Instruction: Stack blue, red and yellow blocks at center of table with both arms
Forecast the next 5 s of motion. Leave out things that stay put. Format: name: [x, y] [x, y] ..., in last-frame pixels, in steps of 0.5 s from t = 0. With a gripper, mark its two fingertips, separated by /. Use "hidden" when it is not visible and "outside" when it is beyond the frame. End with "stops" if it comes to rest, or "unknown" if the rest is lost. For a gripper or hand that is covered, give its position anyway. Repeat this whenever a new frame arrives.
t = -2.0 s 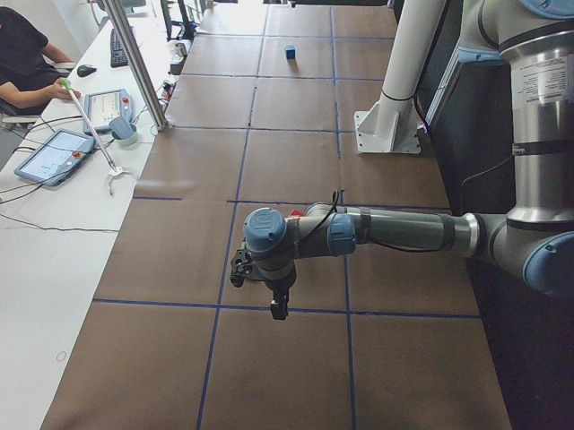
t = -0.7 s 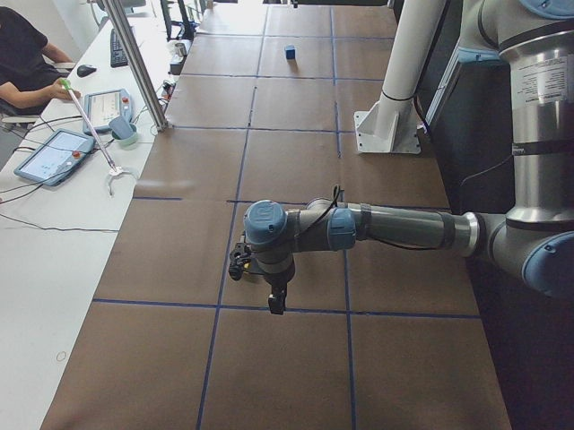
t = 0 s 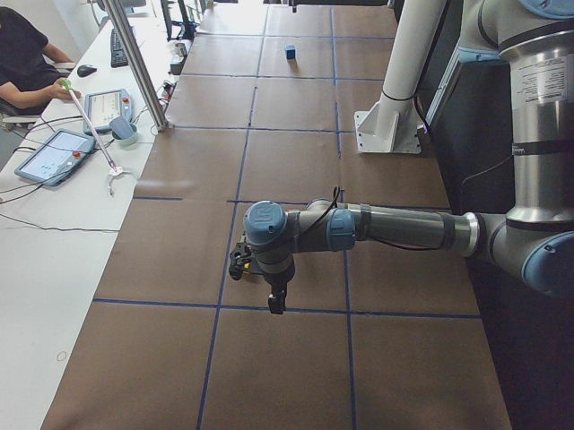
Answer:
blue block: [291, 52] [291, 52] [291, 52] [291, 52] [291, 52] [286, 61] [282, 70] [280, 86] [274, 109] [272, 120] [274, 125]
robot's right gripper: [295, 12]/[291, 6] [291, 27]/[287, 20] [292, 41]/[287, 34] [292, 49]/[287, 41] [294, 53]/[290, 46] [291, 58]/[289, 53] [284, 77]/[283, 73] [278, 106]/[278, 101] [271, 120]/[273, 115] [274, 127]/[276, 121] [275, 132]/[277, 124]

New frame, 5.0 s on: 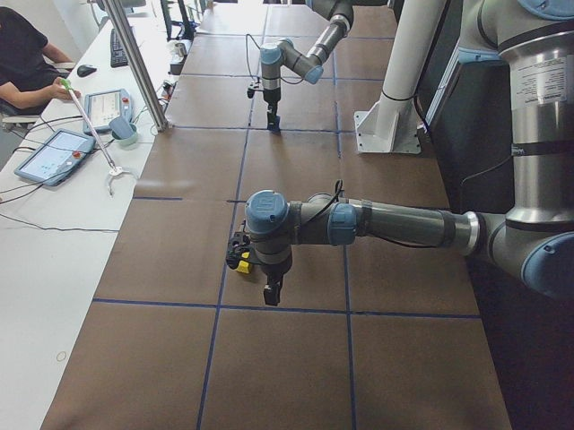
red block: hidden hidden hidden hidden hidden [297, 220] [293, 207] [289, 194] [285, 180] [283, 152] [281, 125]
robot's left gripper: [277, 301]/[284, 270] [277, 299]/[284, 268] [274, 270]/[285, 243] [277, 232]/[292, 212] [283, 223]/[296, 205] [288, 225]/[301, 208] [292, 227]/[304, 211] [294, 219]/[301, 209] [283, 179]/[289, 168] [287, 137]/[290, 128] [282, 122]/[284, 113]
robot's right gripper: [275, 132]/[277, 124] [272, 122]/[273, 111] [266, 76]/[268, 68] [274, 52]/[276, 45] [276, 50]/[278, 43] [276, 50]/[278, 42] [276, 50]/[278, 42] [279, 49]/[281, 41] [283, 37]/[286, 31] [280, 30]/[285, 24] [281, 29]/[285, 23]

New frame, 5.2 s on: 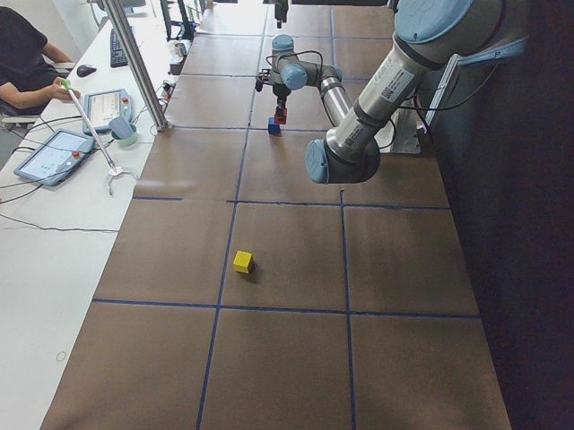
robot's left gripper: [281, 121]/[283, 113] [279, 120]/[280, 112] [277, 119]/[277, 112] [277, 120]/[277, 113] [276, 120]/[277, 113] [275, 120]/[275, 113] [274, 121]/[275, 113] [275, 119]/[276, 107] [273, 115]/[275, 100] [252, 154]/[260, 137] [236, 220]/[248, 201]

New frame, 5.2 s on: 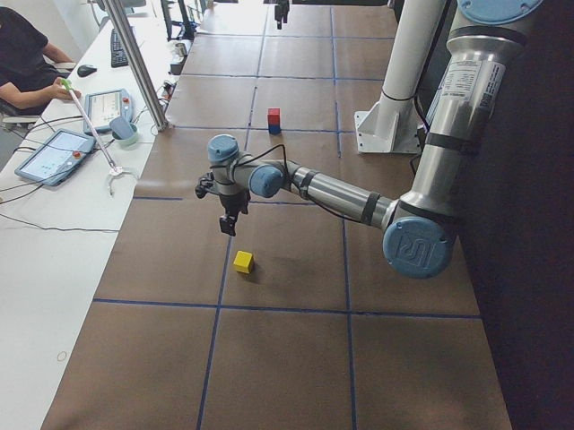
yellow block: [243, 262] [243, 262] [243, 262] [243, 262] [243, 262] [253, 214] [263, 166] [273, 118] [273, 112] [273, 107] [274, 105]
robot's left gripper: [234, 235]/[245, 215] [236, 255]/[244, 233] [239, 267]/[248, 244] [240, 273]/[249, 250] [241, 273]/[249, 254] [237, 253]/[242, 240] [247, 171]/[250, 160] [275, 118]/[275, 108] [273, 105]/[272, 98] stops

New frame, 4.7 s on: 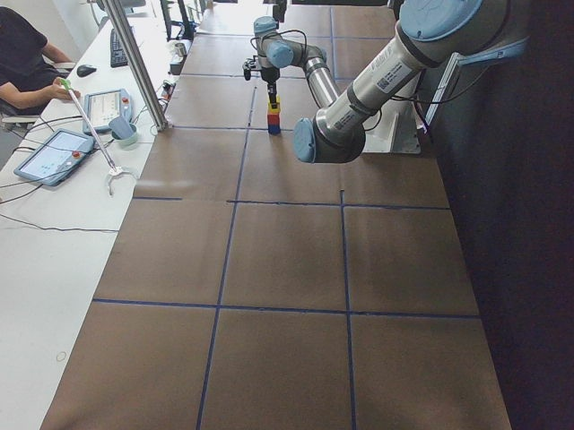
robot's left gripper: [274, 109]/[274, 101] [272, 109]/[272, 101] [273, 110]/[273, 102] [274, 110]/[274, 102] [274, 110]/[274, 102] [274, 112]/[274, 104] [274, 111]/[274, 104] [273, 111]/[274, 103] [272, 109]/[273, 96] [273, 103]/[275, 87] [274, 124]/[279, 106]

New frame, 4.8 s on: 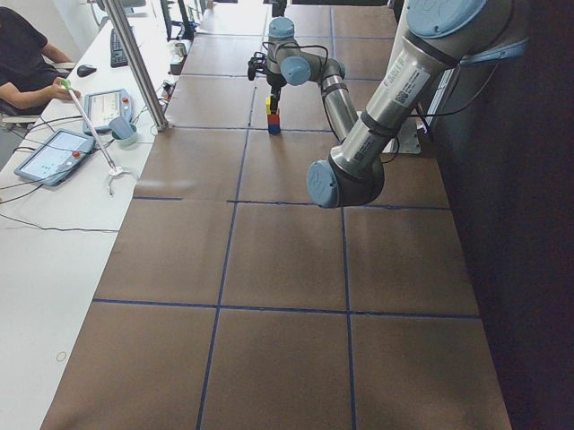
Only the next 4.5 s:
robot's left gripper: [274, 114]/[277, 98] [275, 149]/[284, 131] [254, 203]/[269, 180] [250, 265]/[264, 236] [271, 292]/[276, 259] [280, 303]/[284, 270] [279, 302]/[284, 270] [284, 304]/[289, 271] [288, 310]/[293, 277] [287, 310]/[292, 277]
robot's right gripper: [278, 27]/[283, 21] [279, 15]/[282, 8] [289, 7]/[290, 0] [294, 1]/outside [301, 1]/outside stops

